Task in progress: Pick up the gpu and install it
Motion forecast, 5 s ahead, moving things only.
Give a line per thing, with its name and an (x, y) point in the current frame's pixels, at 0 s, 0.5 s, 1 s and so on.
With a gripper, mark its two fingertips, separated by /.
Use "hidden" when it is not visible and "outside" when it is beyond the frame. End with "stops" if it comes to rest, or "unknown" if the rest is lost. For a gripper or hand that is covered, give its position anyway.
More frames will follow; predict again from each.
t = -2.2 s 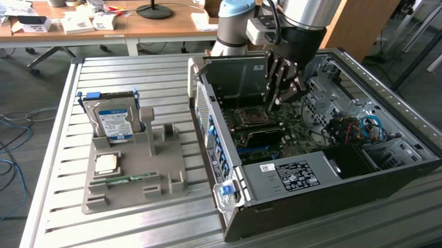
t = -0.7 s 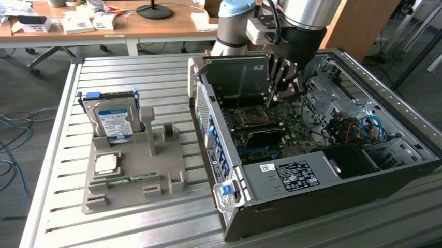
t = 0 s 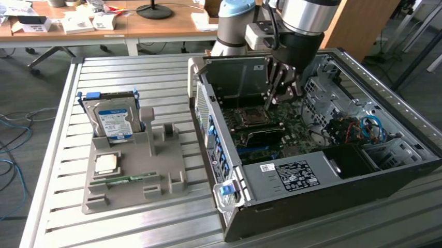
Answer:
gripper: (271, 107)/(271, 107) (270, 110)/(270, 110) (269, 113)/(269, 113) (268, 116)/(268, 116) (267, 119)/(267, 119) (266, 122)/(266, 122) (265, 122)/(266, 123) (262, 123)/(262, 123) (259, 124)/(259, 124) stops

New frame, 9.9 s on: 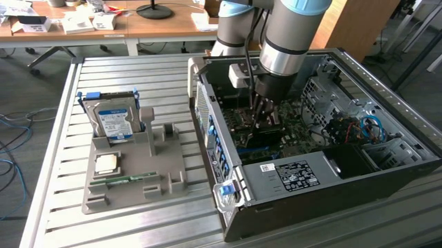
gripper: (256, 130)/(256, 130) (256, 130)/(256, 130) (256, 131)/(256, 131) (255, 131)/(256, 131) (255, 132)/(255, 132) (255, 132)/(255, 132) (255, 132)/(255, 132) (255, 131)/(255, 131) (256, 127)/(256, 128) (257, 124)/(257, 124) (259, 121)/(259, 121)

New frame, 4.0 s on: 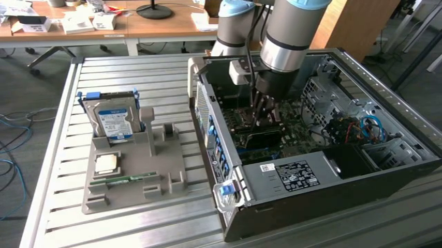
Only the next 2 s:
gripper: (256, 127)/(256, 128) (257, 124)/(257, 124) (259, 121)/(259, 121) (260, 116)/(260, 116) (262, 110)/(262, 110)

